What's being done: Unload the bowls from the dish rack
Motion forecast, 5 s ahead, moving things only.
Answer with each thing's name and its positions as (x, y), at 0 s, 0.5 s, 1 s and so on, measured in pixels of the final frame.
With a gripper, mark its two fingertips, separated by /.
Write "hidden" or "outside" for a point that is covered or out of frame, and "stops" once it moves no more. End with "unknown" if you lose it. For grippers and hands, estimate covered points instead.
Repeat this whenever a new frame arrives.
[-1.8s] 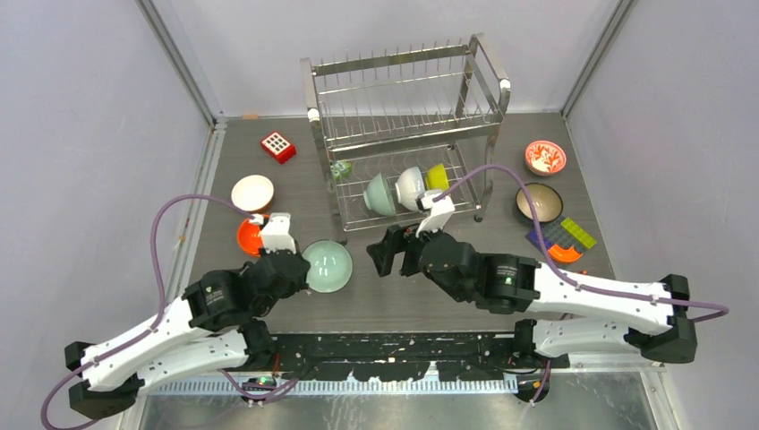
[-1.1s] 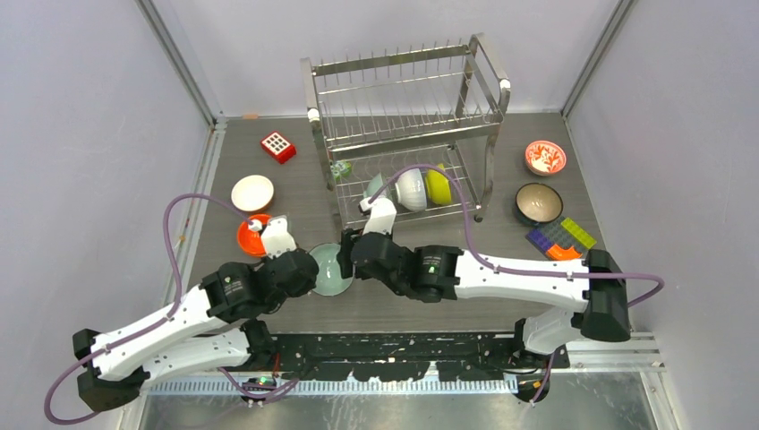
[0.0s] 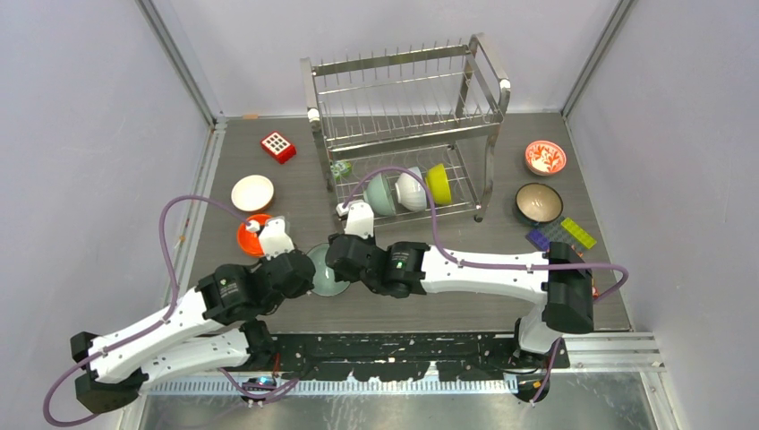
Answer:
smaller pale green bowl: (327, 270) (328, 270) (329, 271) (346, 267) (423, 255) (470, 248) (480, 248) (494, 252) (499, 247) (501, 244) (510, 247)
robot's left gripper: (307, 272)/(309, 272) (308, 272)/(309, 272) (309, 272)/(310, 272) (301, 271)/(329, 265) (317, 256)/(346, 252) (300, 268)/(332, 264) (284, 266)/(317, 263) (275, 261)/(310, 260) stops
robot's right gripper: (336, 262)/(355, 257) (340, 261)/(352, 258) (346, 260)/(352, 259) (362, 260)/(363, 260) (424, 245)/(426, 245) (493, 259)/(495, 259) (502, 261)/(503, 261) (513, 267)/(514, 268) (516, 264)/(517, 265) (515, 262)/(516, 264) (522, 266)/(523, 267)

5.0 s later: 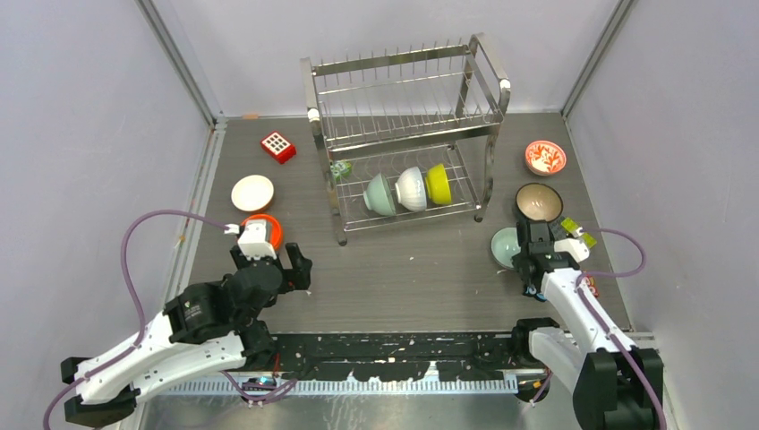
robot's left gripper: (275, 261)/(310, 260) (274, 262)/(310, 260) (274, 262)/(310, 261) (274, 262)/(310, 261) (274, 262)/(311, 262) (286, 253)/(321, 254) (293, 247)/(330, 250) (279, 248)/(317, 252) (273, 246)/(312, 252) (269, 247)/(307, 252) (267, 247)/(305, 251)
robot's right gripper: (523, 267)/(524, 268) (519, 265)/(528, 280) (514, 250)/(533, 281) (521, 228)/(545, 259) (500, 197)/(534, 216) (456, 223)/(490, 230) (405, 232)/(436, 229) (415, 210)/(445, 218) (385, 218)/(417, 216) (384, 209)/(412, 209) (377, 197)/(400, 197)

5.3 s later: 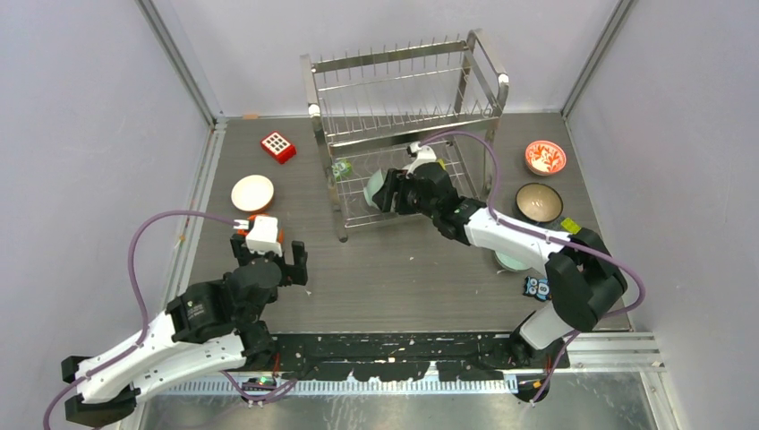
robot's right gripper: (376, 197)/(396, 196) (372, 197)/(389, 196) (375, 201)/(390, 200) (374, 198)/(388, 197) (371, 192)/(385, 191) (373, 189)/(387, 188) (376, 189)/(385, 189) (376, 190)/(381, 190) (376, 188)/(380, 188) (374, 185)/(377, 186) (372, 183)/(373, 184)

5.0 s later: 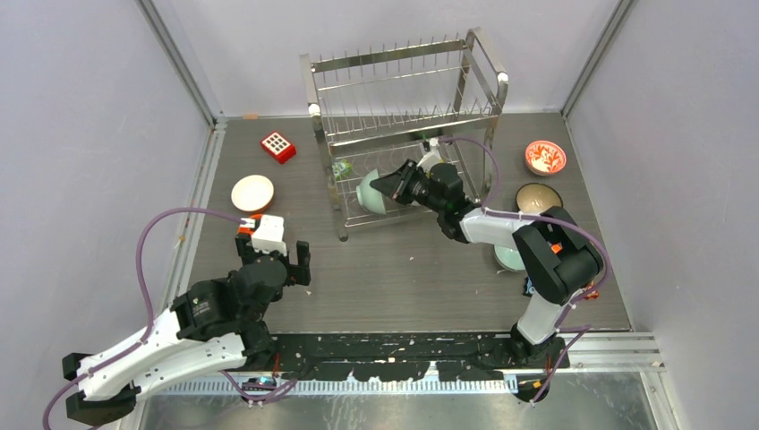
larger pale green bowl: (372, 191) (366, 184) (365, 184) (371, 196) (382, 223) (401, 251) (406, 269) (396, 283) (388, 285) (384, 286) (380, 286)
robot's left gripper: (271, 246)/(309, 252) (271, 246)/(309, 252) (270, 246)/(308, 252) (267, 246)/(305, 251) (266, 246)/(304, 250) (272, 248)/(310, 253) (320, 255)/(354, 268) (339, 265)/(369, 277) (348, 269)/(370, 278) (357, 274)/(368, 279) (364, 278)/(366, 279)
robot's right gripper: (372, 183)/(374, 183) (370, 174)/(371, 175) (368, 171)/(368, 172) (377, 184)/(378, 185) (385, 212)/(386, 212) (396, 254)/(398, 252) (402, 292)/(403, 289) (393, 310)/(393, 306) (385, 312)/(384, 309) stops

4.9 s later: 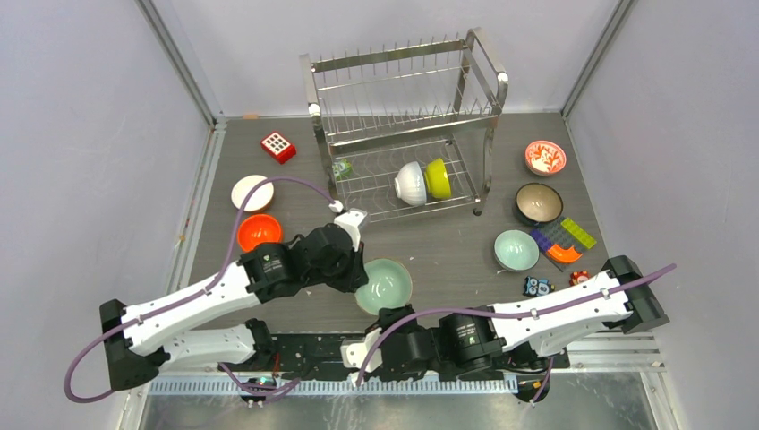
larger pale green bowl: (383, 287) (361, 274) (337, 267) (325, 271) (336, 276) (342, 277) (343, 279) (367, 275) (413, 263) (466, 248) (463, 259)
robot's left gripper: (364, 278)/(366, 279) (349, 273)/(351, 274) (311, 255)/(314, 255) (299, 268)/(301, 268) (318, 276)/(320, 276) (319, 277)/(322, 277) (322, 278)/(324, 278) (315, 275)/(337, 272) (304, 270)/(331, 268) (303, 272)/(330, 270) (306, 277)/(333, 275)
robot's right gripper: (380, 313)/(380, 310) (369, 331)/(368, 289) (348, 274)/(378, 238) (386, 246)/(417, 240) (353, 259)/(377, 255) (356, 263)/(369, 260) (363, 267)/(366, 266) (378, 272)/(382, 271) (445, 255)/(448, 255) (492, 251)/(495, 252) (488, 270)/(490, 272)

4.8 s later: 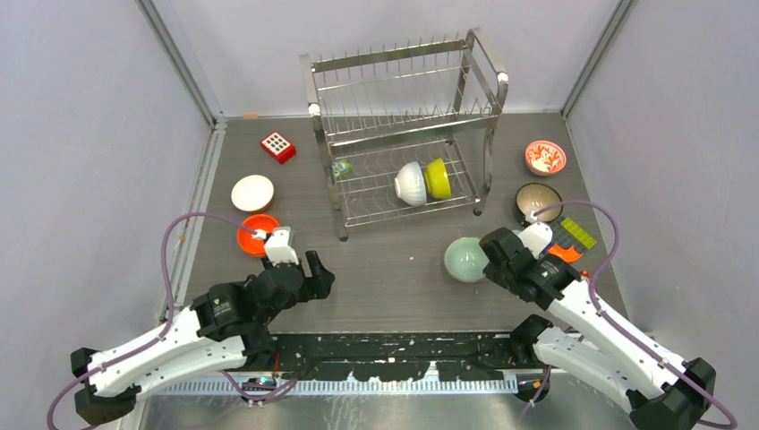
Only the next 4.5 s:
robot's left gripper: (305, 276)/(332, 274) (307, 277)/(334, 275) (307, 277)/(335, 276) (307, 278)/(335, 277) (307, 278)/(335, 277) (299, 266)/(329, 266) (289, 244)/(322, 245) (282, 249)/(315, 252) (287, 251)/(320, 256) (292, 254)/(324, 259)
robot's right gripper: (490, 266)/(493, 268) (480, 267)/(482, 269) (476, 265)/(479, 267) (477, 265)/(480, 267) (472, 260)/(485, 270) (473, 222)/(494, 229) (424, 212)/(447, 214) (407, 189)/(432, 191) (426, 201)/(449, 203) (491, 243)/(515, 258)

